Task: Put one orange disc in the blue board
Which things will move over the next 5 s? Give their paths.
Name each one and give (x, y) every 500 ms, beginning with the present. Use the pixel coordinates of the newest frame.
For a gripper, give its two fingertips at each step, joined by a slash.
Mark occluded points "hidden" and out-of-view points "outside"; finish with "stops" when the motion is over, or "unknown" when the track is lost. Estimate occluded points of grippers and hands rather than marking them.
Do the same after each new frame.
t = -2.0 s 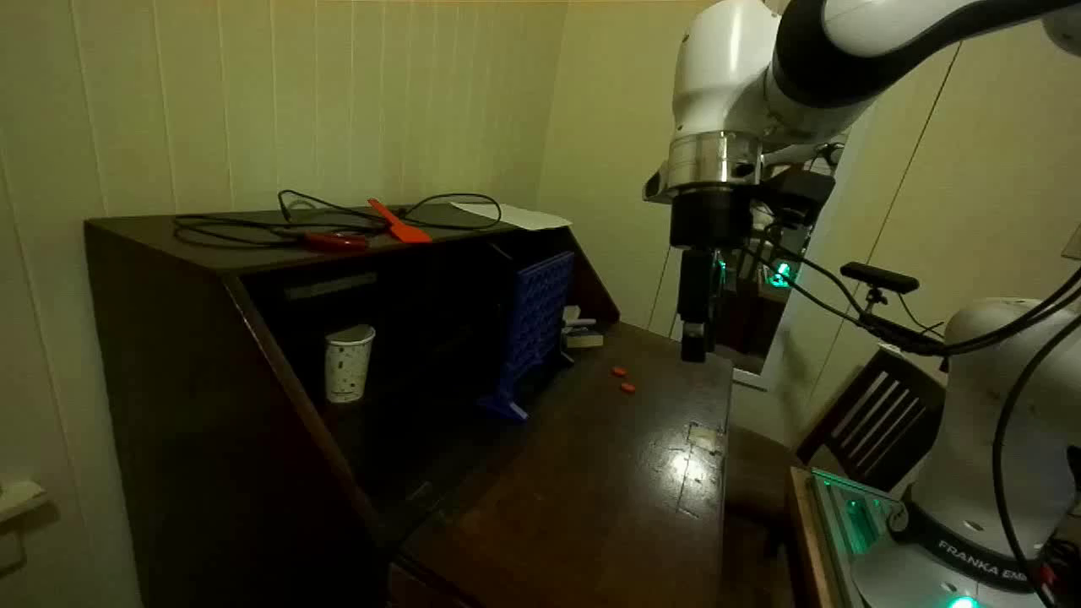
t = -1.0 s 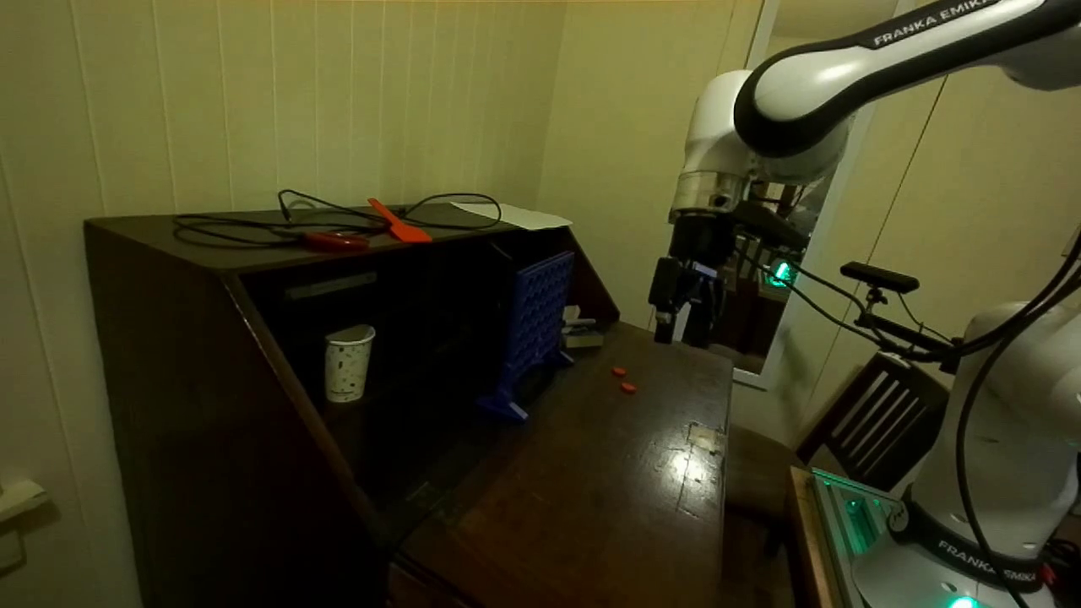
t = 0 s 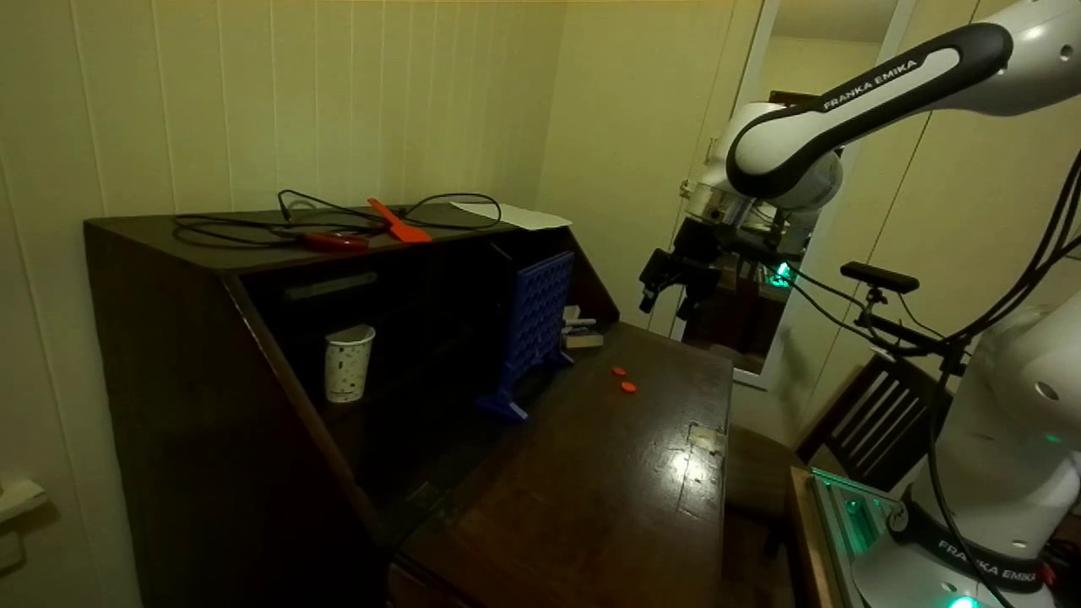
gripper: (680, 317)/(646, 311) (676, 319)/(644, 315) (660, 323)/(634, 326) (650, 340)/(627, 348) (646, 349)/(625, 358) (642, 365)/(622, 378) (635, 375)/(616, 391) stops

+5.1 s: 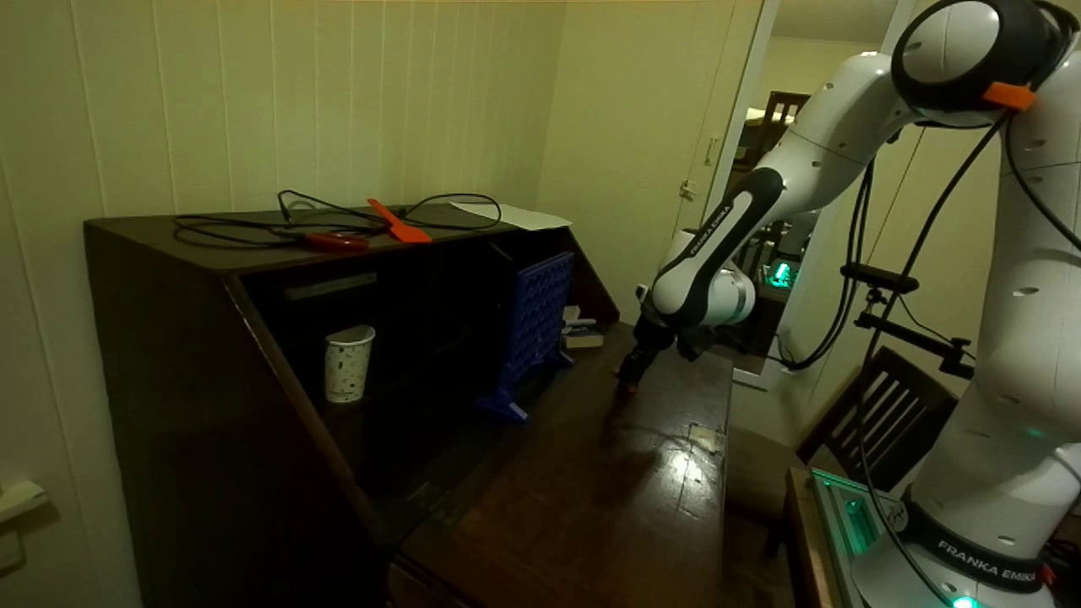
orange disc: (628, 387) hidden (632, 385) (629, 385) (626, 385) (623, 382) (616, 374) (601, 347) (591, 319) (592, 298) (588, 278)
gripper: (634, 379)/(621, 391) (633, 381)/(626, 388) (638, 377)/(624, 390) (634, 374)/(620, 386) (630, 378)/(621, 386) (627, 378)/(621, 384) (617, 367)/(612, 373) (596, 336)/(590, 342) (586, 306)/(579, 312) (593, 286)/(587, 291) (594, 263)/(588, 266)

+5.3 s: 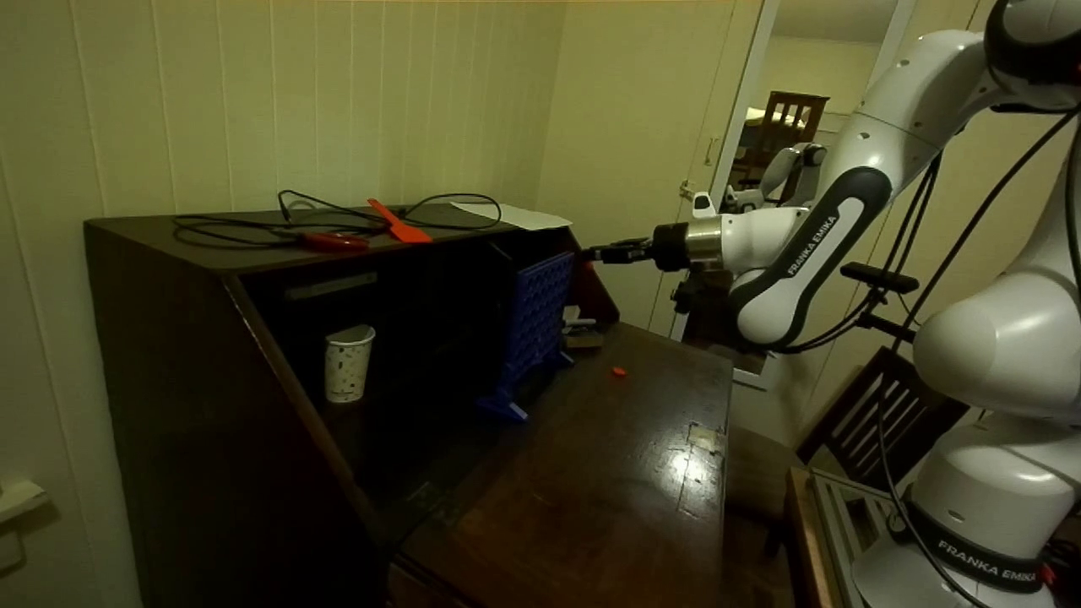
orange disc: (586, 265) (584, 260) (581, 252) (572, 245) (565, 242) (561, 248) (558, 251) (555, 253) stops
gripper: (590, 253)/(584, 256) (588, 250)/(582, 253) (584, 240)/(578, 241) (575, 233)/(569, 232) (566, 231)/(560, 230) (562, 239)/(556, 239) (559, 241)/(553, 240) stops

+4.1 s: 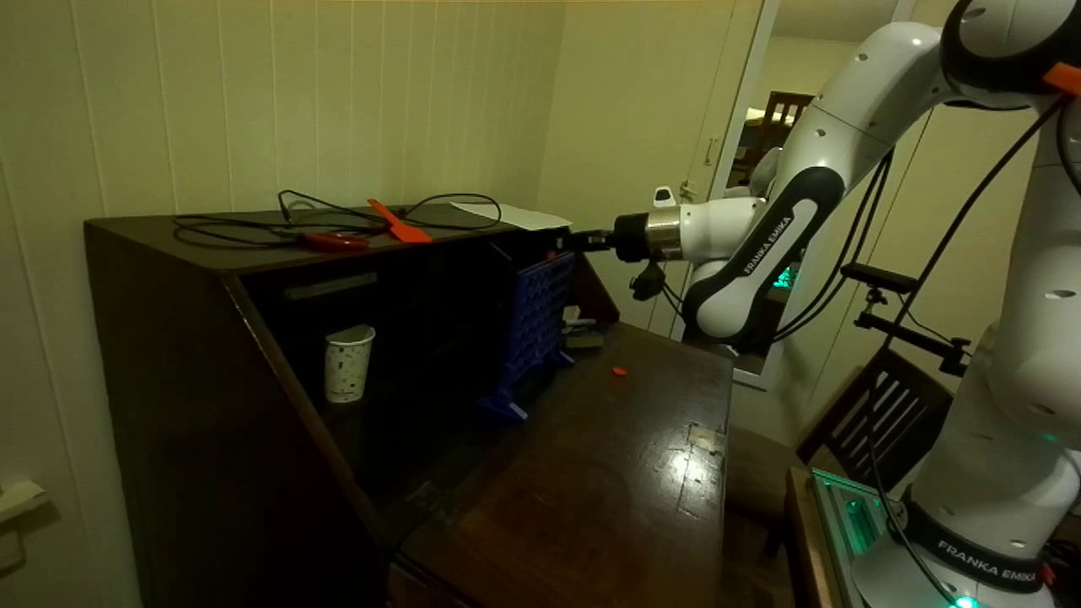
gripper: (553, 245)/(546, 245) (552, 246)/(546, 246) (552, 244)/(545, 244) (549, 248)/(542, 248) (548, 250)/(542, 250) (555, 250)/(539, 250) (560, 245)/(542, 245) (568, 232)/(551, 230) (585, 236)/(566, 234) (612, 269)/(591, 275) (624, 316)/(603, 328)

